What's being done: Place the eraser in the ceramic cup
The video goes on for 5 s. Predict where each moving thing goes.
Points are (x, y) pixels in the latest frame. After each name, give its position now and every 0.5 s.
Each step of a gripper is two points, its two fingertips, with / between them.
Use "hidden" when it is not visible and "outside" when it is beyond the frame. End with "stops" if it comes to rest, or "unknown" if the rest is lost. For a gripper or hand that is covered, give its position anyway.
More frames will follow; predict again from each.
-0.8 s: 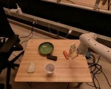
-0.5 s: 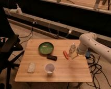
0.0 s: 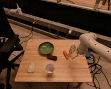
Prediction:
robot's right gripper: (73, 59)/(83, 56) (73, 59)/(83, 56) (73, 59)/(83, 56) (79, 60)/(85, 58) (79, 59)/(85, 58) (77, 58)/(86, 55) (68, 58)/(76, 54) (59, 59)/(65, 55) (60, 58)/(65, 55) (60, 58)/(63, 56) (57, 59)/(64, 54)

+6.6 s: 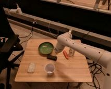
black eraser: (52, 58) (52, 58) (51, 58) (51, 59) (50, 59) (50, 59) (50, 59) (50, 59) (50, 60) (49, 60) (49, 60)
robot's right gripper: (53, 56)/(56, 53) (50, 56)/(56, 51) (48, 59)/(55, 53) (48, 61)/(54, 56) (50, 60)/(53, 56) (50, 60)/(53, 57) (48, 60)/(54, 53) (47, 60)/(54, 53) (47, 64)/(53, 57) (48, 61)/(52, 57) (48, 61)/(51, 57)

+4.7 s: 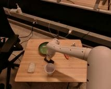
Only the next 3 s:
robot's right gripper: (48, 61)/(51, 57) (47, 61)/(51, 57) (46, 61)/(53, 53) (45, 63)/(51, 55) (45, 65)/(50, 60) (48, 62)/(49, 61) (48, 62)/(49, 62)

